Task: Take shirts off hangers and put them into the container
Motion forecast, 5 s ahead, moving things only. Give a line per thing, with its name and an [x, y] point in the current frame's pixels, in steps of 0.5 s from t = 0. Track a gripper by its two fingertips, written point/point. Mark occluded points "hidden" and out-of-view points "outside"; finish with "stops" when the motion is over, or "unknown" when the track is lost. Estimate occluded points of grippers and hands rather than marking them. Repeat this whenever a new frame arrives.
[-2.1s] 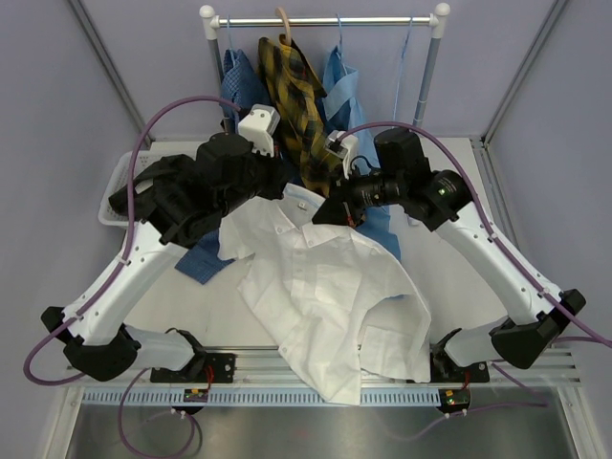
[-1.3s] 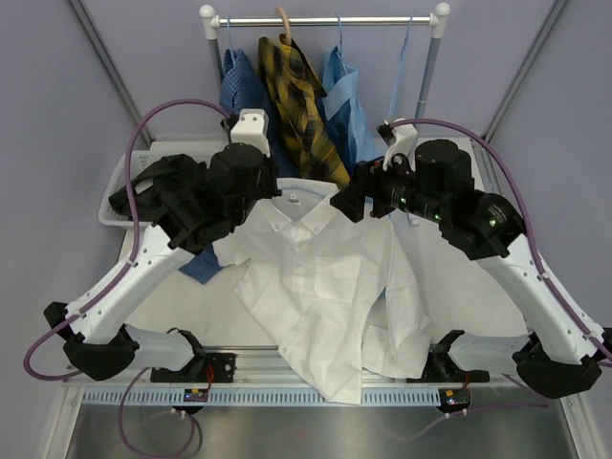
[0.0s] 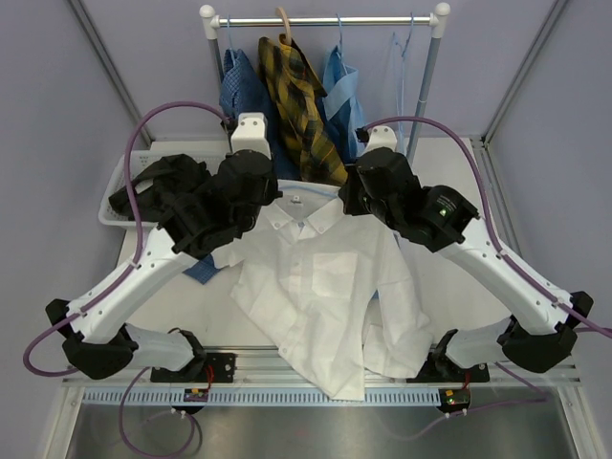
white shirt: [321, 282] [317, 282] [305, 282] [297, 283] [291, 288] [286, 296] [287, 300] stops
blue wire hanger: [302, 202] [308, 207] [299, 208] [296, 206] [295, 205] [287, 210] [291, 215] [300, 220] [310, 229] [366, 223] [386, 167]
robot's left gripper: [268, 167]/[269, 167] [258, 175]/[259, 175] [243, 173]/[244, 173] [240, 177]/[242, 177] [242, 166]/[243, 166] [231, 170]/[232, 171] [269, 180]/[270, 180] [274, 178]/[275, 178] [245, 176]/[283, 185] [214, 196]/[252, 201] [197, 197]/[236, 196]
robot's right gripper: [344, 192]/[344, 192] [369, 194]/[369, 194] [379, 203]/[379, 203] [360, 217]/[360, 217] [338, 236]/[352, 230] [376, 226]/[404, 203] [329, 223]/[348, 197] [317, 224]/[321, 218] [338, 233]/[338, 233] [397, 239]/[397, 239] [456, 186]/[456, 186]

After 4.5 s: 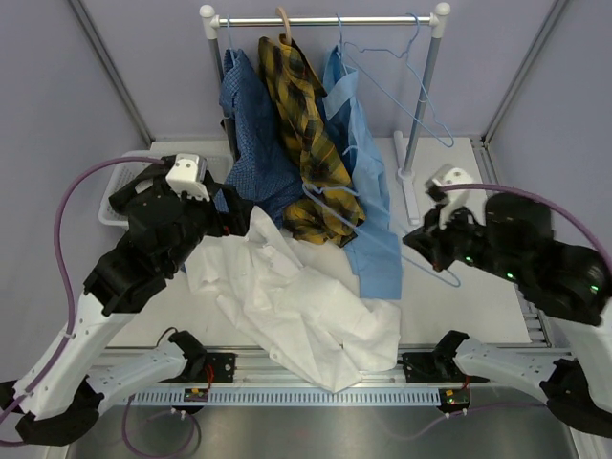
white shirt: [290, 301] [290, 301] [290, 301] [290, 301] [290, 301] [290, 301] [292, 302] [298, 307] [273, 276] [185, 195] [124, 133]
blue wire hanger: [371, 221] [387, 164] [403, 106] [380, 69] [375, 84] [368, 86] stops
robot's left gripper: [212, 197]/[251, 201] [197, 197]/[236, 196] [195, 204]/[234, 204] [200, 223]/[237, 225] [219, 244]/[253, 246] [238, 266]/[272, 263] [239, 281]/[271, 277] [268, 281]/[268, 281] [252, 258]/[252, 258] [147, 164]/[147, 164] [61, 63]/[61, 63]
robot's right gripper: [405, 236]/[405, 236] [451, 179]/[451, 179] [414, 126]/[414, 126] [382, 98]/[382, 98] [378, 108]/[379, 108] [375, 114]/[413, 110] [408, 142]/[450, 135] [401, 171]/[440, 163] [399, 173]/[438, 164] [392, 174]/[429, 164] [383, 177]/[418, 164]

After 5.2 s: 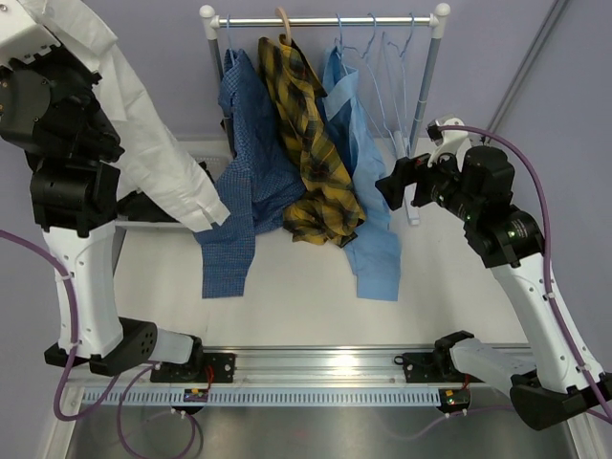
white shirt: [120, 120] [108, 125] [95, 124] [97, 109] [136, 116] [167, 160] [154, 186] [159, 186] [166, 186] [174, 186] [174, 186]
robot's left gripper: [38, 40]/[39, 40] [7, 30]/[7, 29] [10, 29]/[10, 29] outside [128, 71]/[128, 71] [142, 153]/[142, 153] [129, 192]/[129, 192] [146, 195]/[146, 195] [164, 200]/[166, 198] [141, 186]/[170, 170] [117, 152]/[157, 136]
robot's right gripper: [378, 182]/[411, 169] [376, 189]/[408, 176] [375, 192]/[407, 179] [373, 192]/[404, 179] [372, 194]/[403, 181] [366, 196]/[396, 184] [364, 202]/[392, 190] [364, 205]/[392, 193] [365, 207]/[393, 196] [369, 207]/[398, 195] [409, 177]/[449, 168]

